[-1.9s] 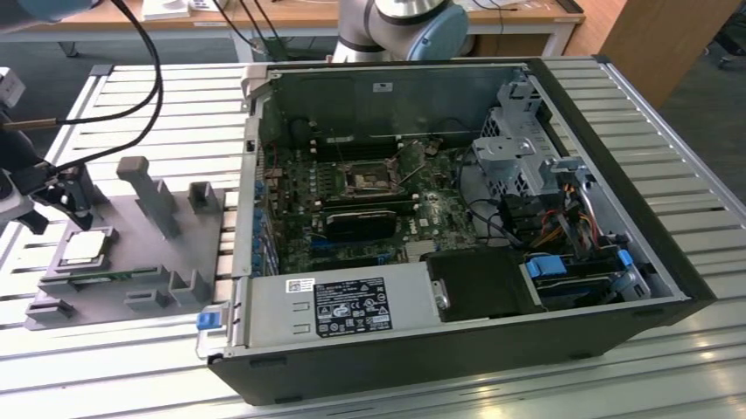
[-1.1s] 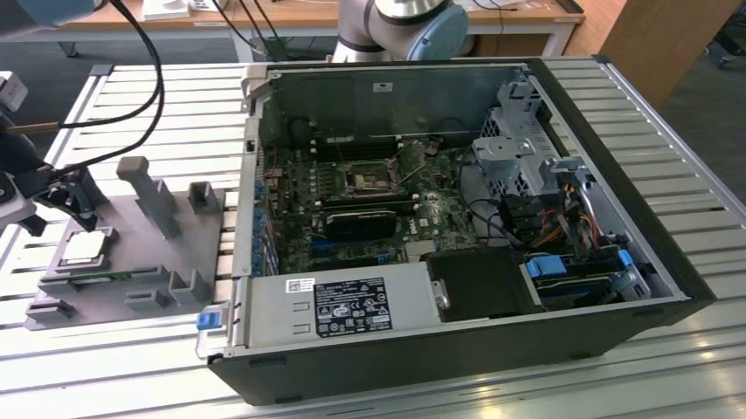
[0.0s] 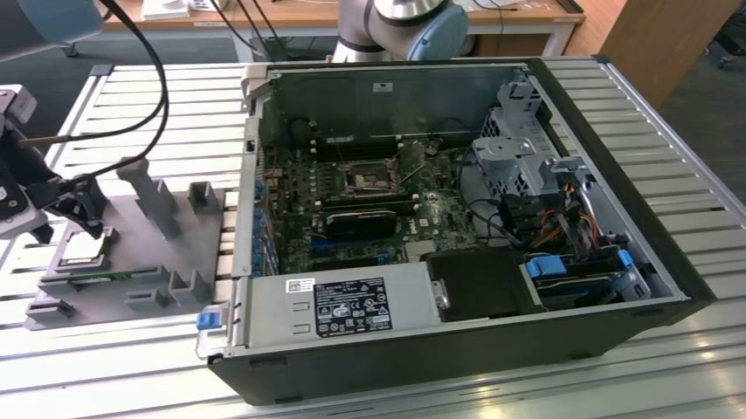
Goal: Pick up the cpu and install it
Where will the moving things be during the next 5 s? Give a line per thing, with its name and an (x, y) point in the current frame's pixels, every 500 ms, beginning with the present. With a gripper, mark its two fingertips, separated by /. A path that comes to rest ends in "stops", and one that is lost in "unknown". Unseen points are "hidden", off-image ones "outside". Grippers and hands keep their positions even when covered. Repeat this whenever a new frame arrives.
gripper: (105, 249)/(61, 254) (106, 252)/(62, 258) (107, 255)/(63, 260) (109, 257)/(65, 262) (111, 259)/(68, 264) (112, 260)/(69, 265) (112, 260)/(69, 265) (113, 261)/(70, 265) (112, 262)/(75, 265) stops

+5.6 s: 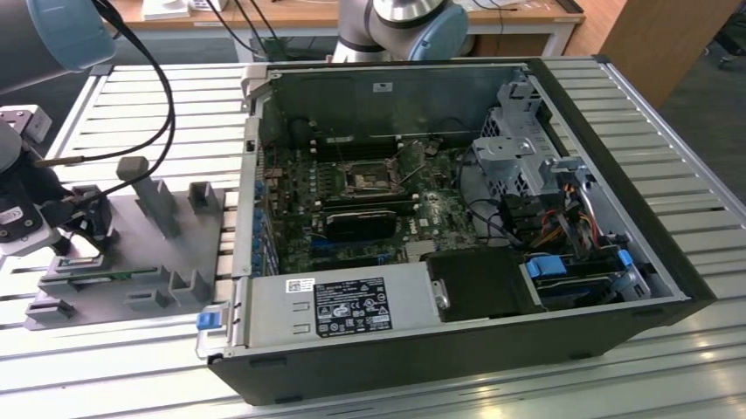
silver square CPU: (84, 246) (84, 246) (84, 246) (84, 246) (84, 246) (81, 243) (78, 240) (76, 238) (74, 237) stops

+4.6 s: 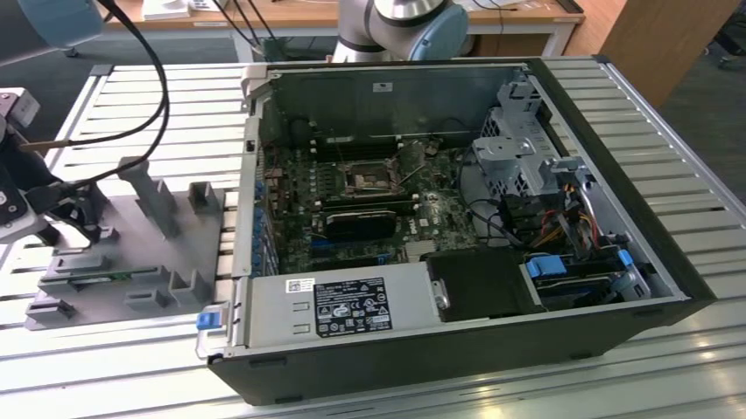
silver square CPU: (72, 235) (70, 234) (69, 233) (68, 233) (68, 232) (67, 231) (65, 229) (63, 228) (61, 227) stops
gripper: (103, 253)/(68, 257) (101, 252)/(66, 256) (101, 251)/(65, 255) (100, 251)/(65, 254) (100, 250)/(65, 254) (99, 250)/(63, 253) (97, 248)/(61, 252) (96, 246)/(60, 250) stops

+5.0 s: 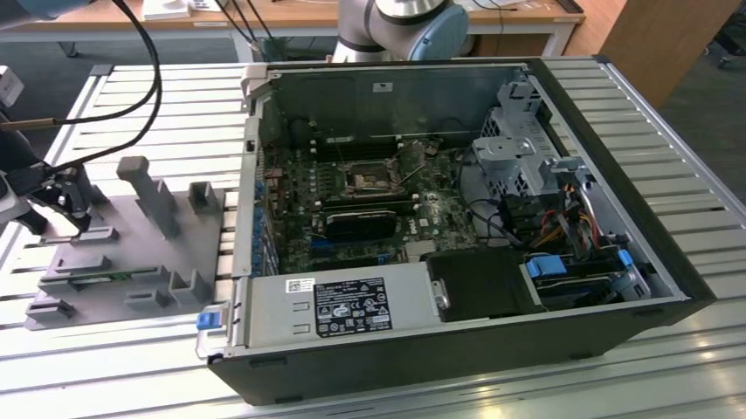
silver square CPU: (58, 225) (57, 223) (56, 222) (55, 221) (53, 220) (52, 218) (51, 217) (50, 215) (48, 214) stops
gripper: (92, 243)/(56, 246) (91, 242)/(55, 245) (90, 240)/(54, 244) (89, 239)/(52, 243) (88, 238)/(51, 242) (87, 237)/(50, 240) (85, 235)/(48, 239) (84, 234)/(47, 238) stops

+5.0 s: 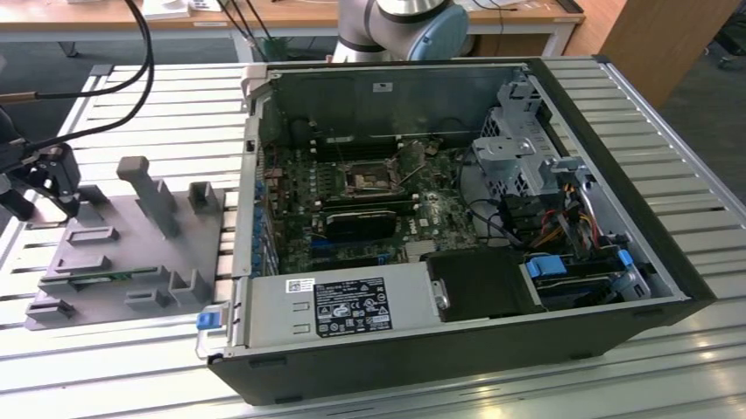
silver square CPU: (45, 211) (44, 208) (43, 206) (41, 204) (39, 202) (38, 200) (36, 198) (35, 196) (33, 195) (31, 193) (29, 190)
gripper: (81, 230)/(43, 233) (80, 228)/(42, 232) (79, 226)/(40, 229) (76, 223)/(38, 227) (75, 221)/(36, 225) (74, 219)/(35, 223) (72, 217)/(33, 221) (71, 216)/(32, 219) (70, 214)/(30, 218) stops

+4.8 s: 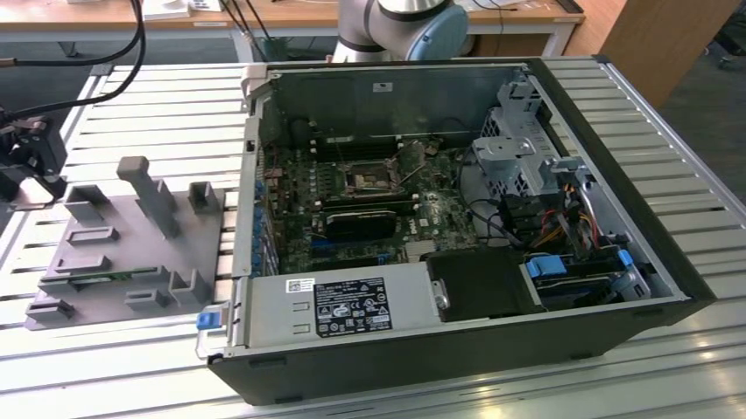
silver square CPU: (30, 192) (26, 186) (22, 181) (18, 175) (14, 170) (7, 160) (1, 145) hidden hidden hidden hidden
gripper: (68, 212)/(28, 216) (66, 210)/(26, 213) (65, 208)/(24, 212) (60, 202)/(19, 206) (54, 194)/(12, 198) (46, 183)/(2, 186) (35, 169)/outside (25, 157)/outside (16, 145)/outside (8, 136)/outside (18, 136)/outside

